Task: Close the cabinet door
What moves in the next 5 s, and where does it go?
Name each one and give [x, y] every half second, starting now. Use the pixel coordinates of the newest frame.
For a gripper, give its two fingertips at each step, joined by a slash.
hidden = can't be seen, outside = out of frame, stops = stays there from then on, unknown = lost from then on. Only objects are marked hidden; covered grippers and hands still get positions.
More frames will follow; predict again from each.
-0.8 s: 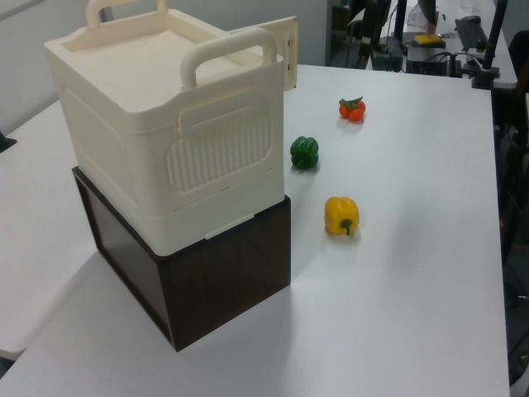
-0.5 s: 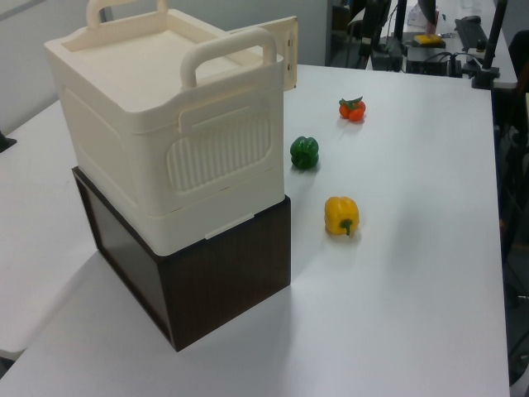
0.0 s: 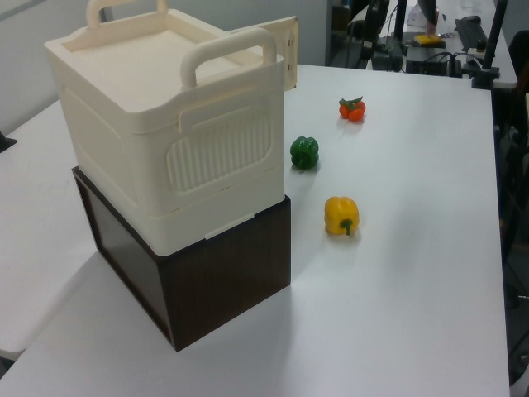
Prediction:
cream plastic cabinet door: [243, 65] [243, 65] [243, 65] [243, 65] [243, 66] [246, 68] [253, 73] [255, 77] [253, 86] [240, 97] hidden
gripper: [370, 53]/[366, 60] [367, 59]/[367, 59] [335, 47]/[335, 47] [298, 19]/[298, 19] [282, 34]/[282, 33] [282, 52]/[282, 52] [291, 64]/[290, 64] [289, 79]/[289, 79] [284, 94]/[284, 94] [280, 105]/[280, 105] [264, 114]/[264, 114]

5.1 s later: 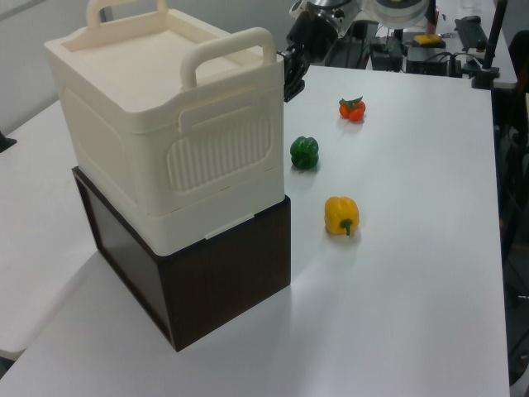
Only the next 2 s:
gripper: [262, 116]/[262, 116] [258, 117]/[258, 117] [290, 119]/[288, 119] [356, 95]/[349, 100] [387, 60]/[377, 71]

